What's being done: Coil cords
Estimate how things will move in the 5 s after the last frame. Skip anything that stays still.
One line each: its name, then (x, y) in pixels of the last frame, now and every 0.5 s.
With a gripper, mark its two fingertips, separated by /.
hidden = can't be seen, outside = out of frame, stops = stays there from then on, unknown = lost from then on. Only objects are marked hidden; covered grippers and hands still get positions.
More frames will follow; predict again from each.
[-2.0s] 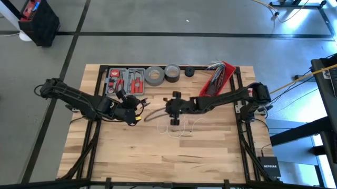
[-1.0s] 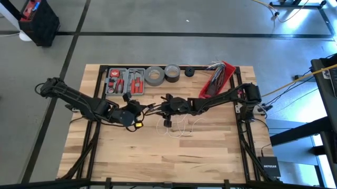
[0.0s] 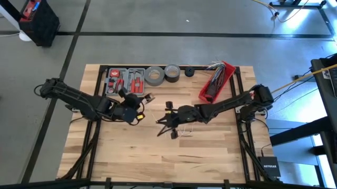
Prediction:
black cord spool: (149, 98) (150, 102) (146, 99) (143, 94) (148, 105) (147, 107) (149, 102) (150, 97) (147, 102) (144, 98) (143, 96)
robot's left gripper: (144, 98)/(144, 98) (145, 101)/(145, 101) (141, 107)/(142, 108) (139, 92)/(139, 92) (143, 101)/(143, 102) (142, 107)/(142, 107) (143, 102)/(143, 102) (146, 95)/(146, 95) (141, 100)/(141, 101) (139, 99)/(139, 99) (136, 95)/(136, 95)
robot's right gripper: (156, 122)/(156, 122) (165, 109)/(165, 109) (173, 97)/(173, 97) (161, 133)/(160, 132) (169, 111)/(169, 110) (181, 95)/(181, 95) (168, 116)/(168, 115) (159, 126)/(159, 126) (173, 110)/(173, 110) (172, 111)/(172, 111) (167, 117)/(167, 114)

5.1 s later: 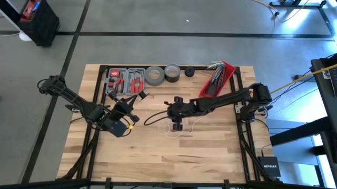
black cord spool: (143, 96) (143, 96) (143, 96) (145, 97) (150, 102) (153, 104) (155, 104) (156, 104) (155, 111) stops
robot's left gripper: (136, 95)/(137, 95) (137, 95)/(137, 96) (137, 96)/(137, 96) (137, 96)/(137, 96) (142, 101)/(142, 101) (146, 103)/(146, 103) (148, 100)/(148, 101) (147, 102)/(147, 102) (147, 104)/(147, 105) (149, 110)/(149, 111) (149, 106)/(150, 110)
robot's right gripper: (168, 118)/(168, 113) (173, 122)/(173, 115) (166, 119)/(165, 111) (159, 119)/(159, 112) (153, 115)/(154, 108) (153, 113)/(153, 111) (152, 118)/(152, 118) (159, 106)/(159, 106) (157, 111)/(158, 109) (158, 115)/(158, 110) (160, 112)/(161, 106)

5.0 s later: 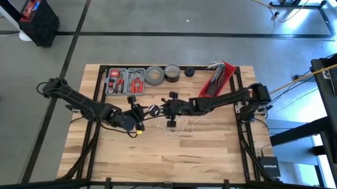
robot's left gripper: (149, 106)/(150, 110) (143, 108)/(143, 112) (139, 103)/(140, 107) (139, 101)/(140, 105) (140, 108)/(140, 112) (132, 102)/(132, 106) stops
robot's right gripper: (160, 112)/(161, 106) (177, 106)/(177, 101) (194, 106)/(194, 101) (202, 106)/(203, 101) (204, 105)/(204, 100) (204, 103)/(204, 98) (204, 107)/(204, 102) (204, 112)/(203, 106) (203, 107)/(203, 102) (207, 104)/(207, 99) (209, 107)/(209, 101)

